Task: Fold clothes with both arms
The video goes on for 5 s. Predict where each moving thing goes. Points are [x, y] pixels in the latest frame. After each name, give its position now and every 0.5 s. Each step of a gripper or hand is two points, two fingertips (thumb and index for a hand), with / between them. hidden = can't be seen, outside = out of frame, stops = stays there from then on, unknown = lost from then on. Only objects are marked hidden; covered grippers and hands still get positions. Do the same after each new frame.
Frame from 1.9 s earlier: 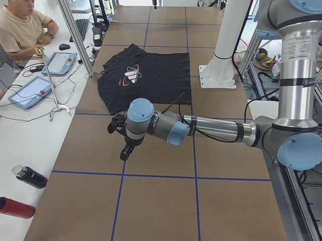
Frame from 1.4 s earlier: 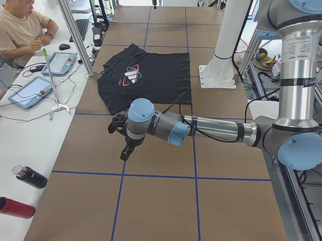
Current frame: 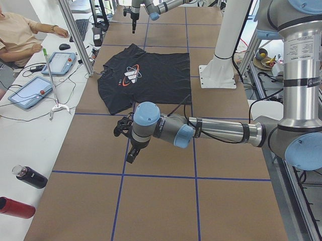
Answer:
hand on the left: [41, 45]/[42, 48] [47, 42]/[49, 45] [54, 40]/[56, 42] [56, 39]/[60, 41] [56, 39]/[59, 41] [55, 39]/[58, 41] stops
hand on the right: [62, 35]/[66, 37] [60, 36]/[64, 38] [57, 37]/[62, 39] [56, 36]/[61, 39] [56, 35]/[60, 37] [56, 34]/[61, 37] [56, 35]/[61, 37] [54, 35]/[58, 37] [50, 33]/[52, 36] [51, 34]/[54, 36] [52, 34]/[56, 37]
robot's left gripper: [131, 159]/[141, 144] [131, 157]/[141, 142] [131, 153]/[141, 138] [131, 152]/[141, 138] [131, 152]/[141, 138] [131, 152]/[141, 137] [132, 150]/[142, 135] [130, 146]/[140, 132] [119, 125]/[127, 111] [113, 110]/[120, 99] [113, 115]/[118, 105]
robot's right gripper: [134, 34]/[134, 30] [128, 44]/[131, 40] [130, 45]/[133, 42] [132, 46]/[134, 43] [133, 45]/[133, 45] [132, 46]/[132, 46] [130, 53]/[130, 53] [128, 57]/[128, 57] [126, 60]/[127, 59] [131, 56]/[135, 52] [138, 49]/[142, 47]

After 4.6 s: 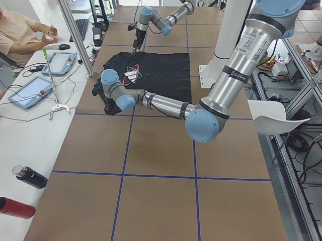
robot's left gripper: [112, 111]/[119, 101] [113, 115]/[118, 106] [112, 115]/[115, 108] [111, 115]/[114, 110] [112, 113]/[112, 113] [112, 102]/[112, 102] [118, 85]/[118, 85] [118, 82]/[118, 82] [120, 81]/[121, 77] [131, 79]/[132, 69] [137, 78]/[138, 67]
robot's right gripper: [133, 54]/[137, 51] [139, 49]/[143, 46] [140, 49]/[143, 46] [140, 50]/[144, 47] [140, 50]/[144, 47] [140, 50]/[144, 47] [140, 50]/[144, 47] [140, 50]/[144, 47] [141, 50]/[145, 47] [156, 51]/[160, 47] [171, 52]/[176, 49]

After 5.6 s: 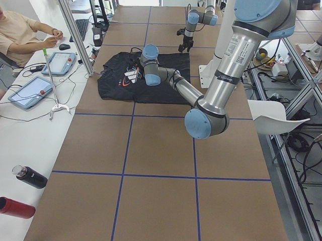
robot's left gripper: [141, 76]/[142, 66] [141, 76]/[142, 65] [141, 77]/[141, 66] [141, 80]/[141, 68] [142, 81]/[142, 70] [152, 82]/[151, 70] [177, 91]/[173, 80] [189, 101]/[184, 91] [191, 104]/[187, 97] [192, 105]/[189, 99] [191, 104]/[189, 101]
robot's right gripper: [180, 55]/[187, 52] [186, 56]/[191, 53] [188, 56]/[192, 53] [189, 55]/[191, 54] [190, 54]/[190, 54] [190, 52]/[190, 52] [191, 50]/[191, 50] stops

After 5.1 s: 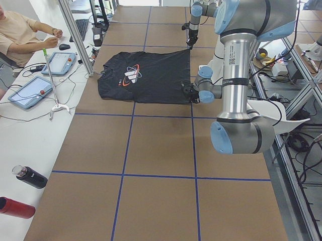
black T-shirt: [146, 77] [149, 77] [153, 77] [154, 77] [148, 77] [142, 78] [139, 78] [137, 78] stops
robot's left gripper: [191, 102]/[190, 101] [193, 95]/[192, 95] [201, 91]/[201, 91] [201, 87]/[201, 87] [182, 83]/[182, 82] [156, 86]/[156, 86] [142, 86]/[142, 86] [127, 87]/[127, 87] [124, 86]/[124, 86] [124, 83]/[124, 83] [122, 88]/[122, 88]
robot's right gripper: [191, 50]/[191, 50] [191, 49]/[191, 49] [196, 46]/[196, 46] [197, 43]/[197, 43] [183, 44]/[183, 44] [164, 43]/[164, 43] [152, 38]/[152, 38] [143, 40]/[143, 40] [140, 38]/[140, 38] [140, 36]/[140, 36] [139, 39]/[139, 39]

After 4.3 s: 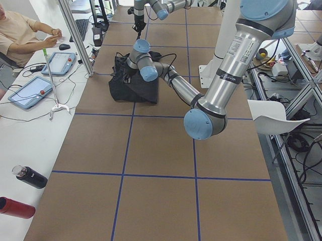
robot's left gripper: [124, 83]/[124, 83] [123, 86]/[123, 86] [120, 92]/[120, 91] [117, 94]/[117, 93] [115, 95]/[115, 95] [113, 96]/[113, 96] [112, 97]/[112, 94] stops
robot's right gripper: [140, 36]/[140, 36] [140, 37]/[140, 37] [137, 42]/[137, 42] [132, 45]/[132, 45] [130, 46]/[130, 46] [129, 46]/[129, 46] [127, 47]/[127, 47] [125, 48]/[128, 46] [140, 49]/[143, 47] [150, 52]/[153, 51] [155, 56]/[158, 54]

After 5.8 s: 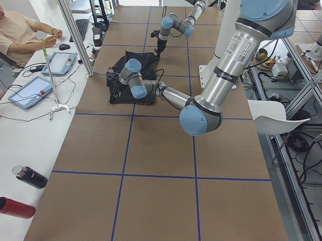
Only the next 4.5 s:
black T-shirt: [135, 78] [136, 77] [144, 73] [155, 67] [161, 65] [168, 64] [174, 63] stops
robot's left gripper: [114, 97]/[114, 92] [114, 97]/[114, 92] [114, 96]/[114, 92] [115, 96]/[115, 91] [116, 95]/[115, 90] [124, 89]/[124, 85] [146, 84]/[144, 78] [166, 87]/[163, 80] [171, 89]/[168, 83] [170, 90]/[168, 85]
robot's right gripper: [159, 56]/[159, 56] [160, 54]/[160, 54] [166, 46]/[166, 46] [181, 42]/[181, 42] [205, 48]/[205, 48] [209, 51]/[211, 48] [184, 49]/[191, 45] [160, 44]/[167, 41] [154, 44]/[160, 40] [153, 44]/[160, 41]

